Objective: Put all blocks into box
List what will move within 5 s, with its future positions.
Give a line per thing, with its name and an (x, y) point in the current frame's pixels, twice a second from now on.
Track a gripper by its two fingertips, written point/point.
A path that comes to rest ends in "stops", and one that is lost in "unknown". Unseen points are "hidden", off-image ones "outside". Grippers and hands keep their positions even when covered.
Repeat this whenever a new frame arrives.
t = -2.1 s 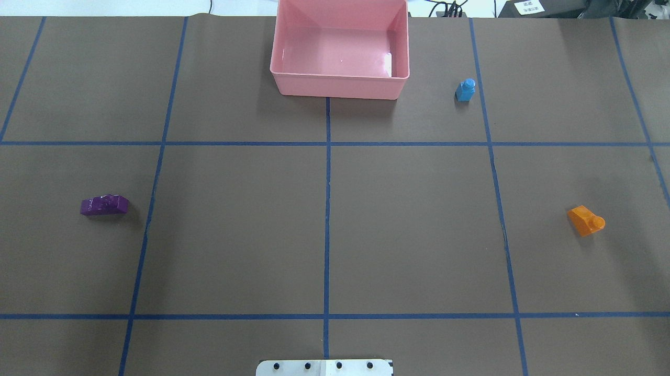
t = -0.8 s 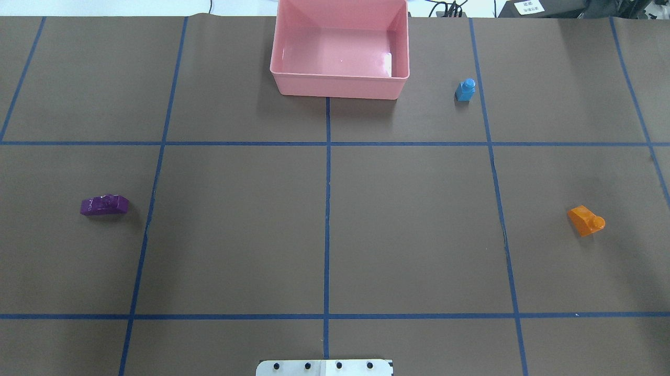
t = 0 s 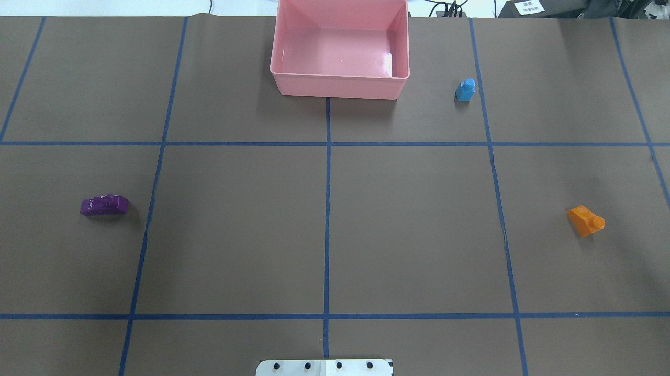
orange block: (586, 220) (586, 220) (586, 220) (586, 220) (586, 220) (586, 220) (586, 220) (581, 215) (539, 163) (497, 111) (457, 76)
robot's right gripper: outside (669, 119)/outside (613, 183)/(650, 173) (596, 220)/(634, 209) (576, 232)/(612, 220) (572, 233)/(605, 218) (578, 235)/(609, 222) (583, 230)/(595, 224) (568, 201)/(581, 195) (493, 121)/(507, 119) (420, 49)/(434, 50)

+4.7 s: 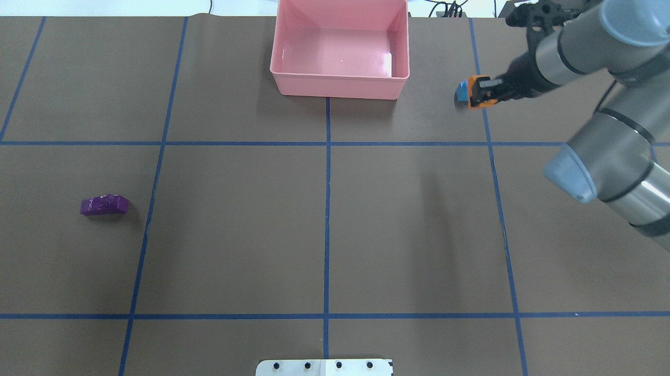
orange block: (481, 91) (442, 68) (404, 44) (393, 50) (390, 62) (387, 71) stops
purple block: (105, 205) (105, 205) (105, 205) (105, 205) (105, 205) (105, 205) (105, 205) (105, 205) (105, 205) (106, 204) (124, 195)
robot's left gripper: outside outside outside outside outside outside (50, 169)/(64, 200) (88, 190)/(99, 223) (99, 190)/(109, 221) (107, 200)/(111, 213) (116, 193)/(121, 205)
robot's right gripper: (460, 91)/(475, 91) (404, 31)/(419, 33) (389, 36)/(403, 37) (381, 54)/(405, 55) (387, 31)/(427, 33) (462, 49)/(504, 45) (553, 95)/(597, 84) (599, 109)/(645, 95) stops

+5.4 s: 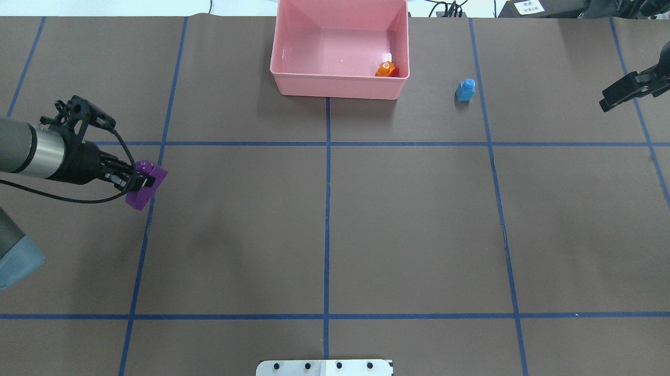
purple block: (146, 185) (202, 152) (264, 87) (288, 36) (289, 22) (293, 34) (296, 50) (295, 63) stops
robot's left gripper: (144, 175)/(154, 182) (216, 129)/(229, 130) (261, 76)/(275, 76) (281, 22)/(295, 21) (281, 9)/(295, 7) (286, 26)/(300, 25) (279, 32)/(309, 32) (266, 34)/(304, 36) (234, 53)/(271, 62) (179, 92)/(216, 103) (157, 104)/(194, 115)
robot's right gripper: (605, 107)/(651, 93) (605, 107)/(651, 93) (605, 107)/(652, 93) (606, 108)/(653, 94) (607, 109)/(653, 95) (606, 110)/(652, 96) (606, 110)/(652, 96) (599, 111)/(644, 98) (549, 82)/(592, 74) (510, 67)/(547, 63) (456, 68)/(490, 67)

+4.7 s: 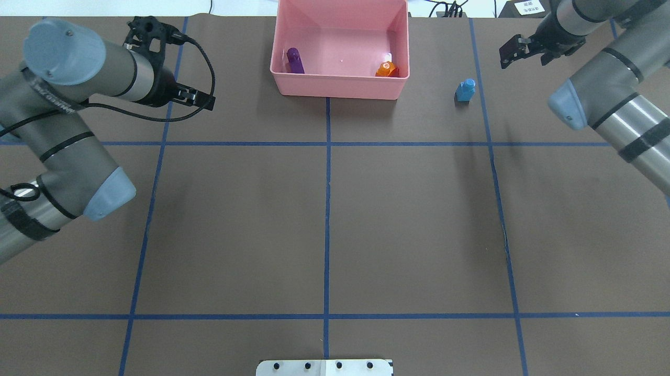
small blue block: (466, 90) (463, 82) (461, 73) (459, 65) (408, 43) (357, 22) (354, 47) (352, 69) stops
robot's left gripper: (164, 100)/(201, 111) (157, 104)/(194, 116) (159, 106)/(196, 117) (160, 106)/(197, 117) (160, 106)/(197, 117) (160, 106)/(197, 117) (160, 105)/(197, 117) (147, 112)/(185, 123) (114, 134)/(152, 146) (34, 194)/(67, 217) outside
robot's right gripper: (485, 62)/(521, 59) (449, 76)/(481, 75) (453, 90)/(476, 90) (452, 68)/(465, 68) (405, 16)/(419, 18) (356, 27)/(370, 30) (343, 38)/(370, 43) (353, 15)/(393, 22) (435, 30)/(480, 32) (532, 61)/(579, 58) (557, 71)/(605, 68)

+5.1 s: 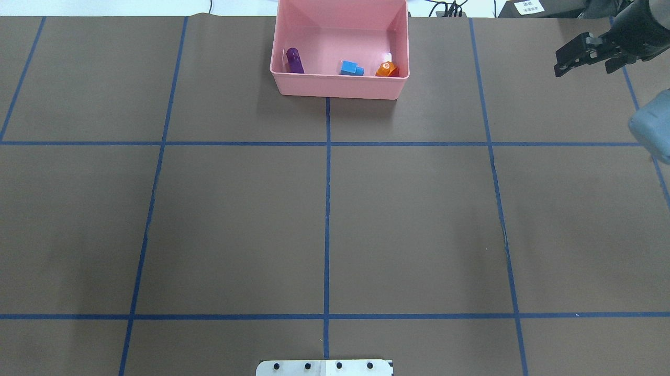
robot's right gripper: (558, 72)/(606, 68) (558, 73)/(606, 69) (557, 72)/(605, 68) (555, 70)/(603, 66) (554, 68)/(602, 63) (555, 66)/(603, 61) (555, 66)/(604, 61) (555, 65)/(604, 60) (554, 66)/(603, 60) (557, 69)/(606, 64) (603, 77)/(652, 69)

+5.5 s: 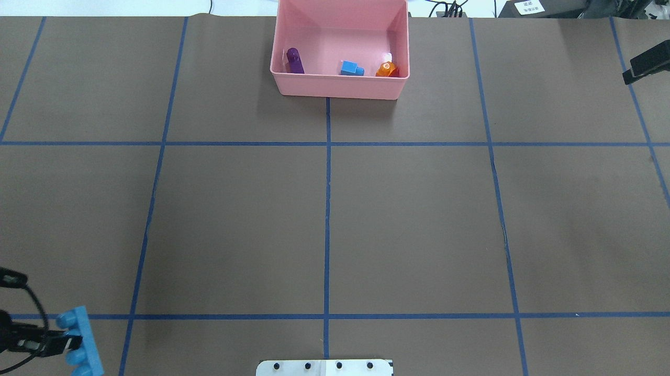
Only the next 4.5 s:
long blue block: (82, 344) (170, 253) (235, 175) (292, 95) (312, 46) (319, 57) stops
robot's left gripper: (90, 324)/(101, 327) (155, 256)/(167, 259) (230, 170)/(243, 173) (282, 83)/(295, 83) (297, 38)/(310, 37) (299, 21)/(327, 18) (313, 45)/(354, 41) (275, 89)/(316, 89) (263, 99)/(304, 100) (268, 102)/(309, 104)
robot's right gripper: (629, 79)/outside (631, 81)/outside (650, 104)/outside outside outside outside outside outside outside outside

